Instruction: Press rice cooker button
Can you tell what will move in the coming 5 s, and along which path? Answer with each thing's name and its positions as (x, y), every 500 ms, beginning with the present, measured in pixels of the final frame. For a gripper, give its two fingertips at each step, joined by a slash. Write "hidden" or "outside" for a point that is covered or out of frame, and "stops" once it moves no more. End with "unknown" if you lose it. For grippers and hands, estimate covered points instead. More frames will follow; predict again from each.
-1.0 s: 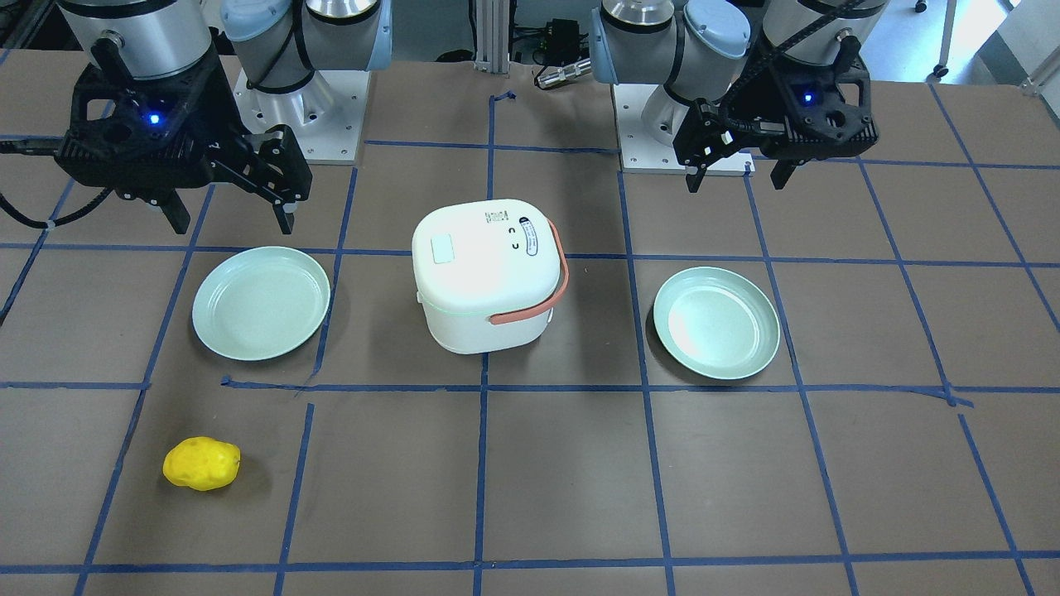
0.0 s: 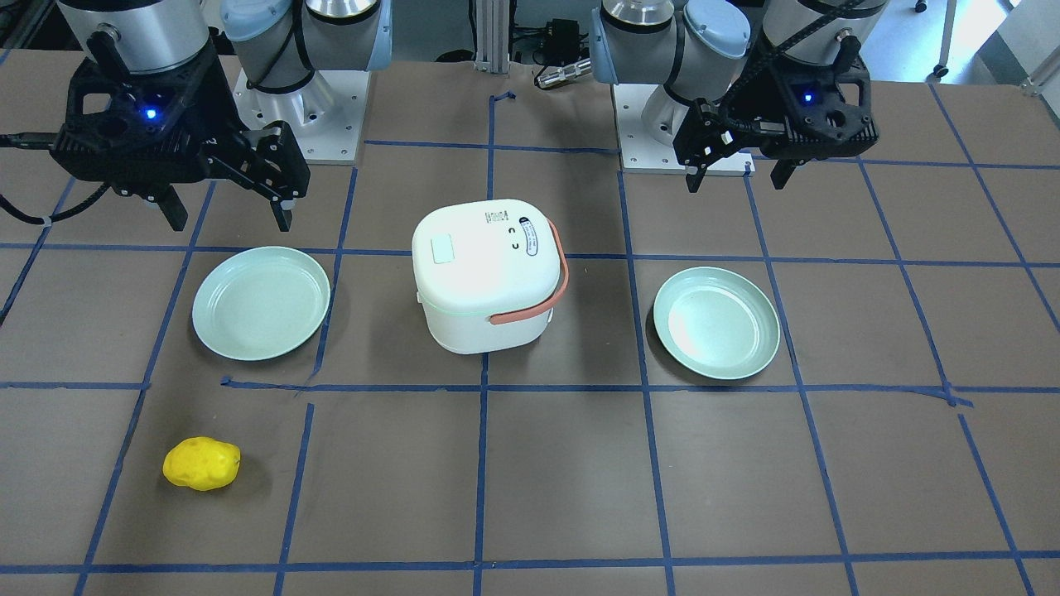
robot's right gripper: (283, 226)/(185, 224) (283, 224)/(185, 223) (299, 221)/(203, 221) (375, 216)/(320, 215) (409, 218)/(409, 218) (436, 225)/(436, 225) (445, 238)/(445, 238) (444, 246)/(444, 246) (442, 248)/(442, 248) (447, 247)/(407, 247) (390, 239)/(305, 239)

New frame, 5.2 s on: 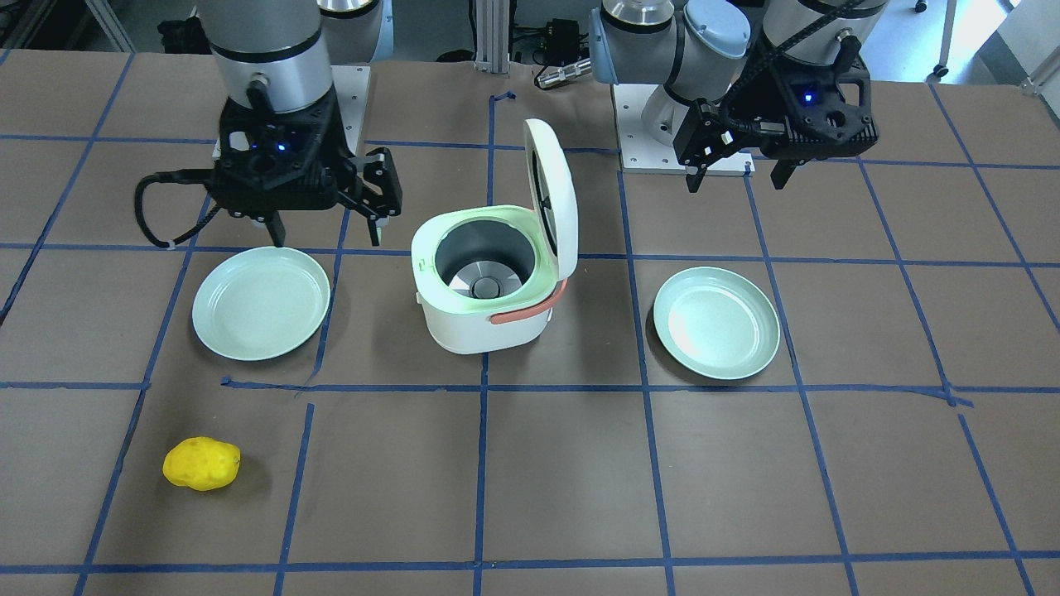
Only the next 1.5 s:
robot's right gripper: (345, 242)/(254, 243) (267, 249)/(168, 247) stops

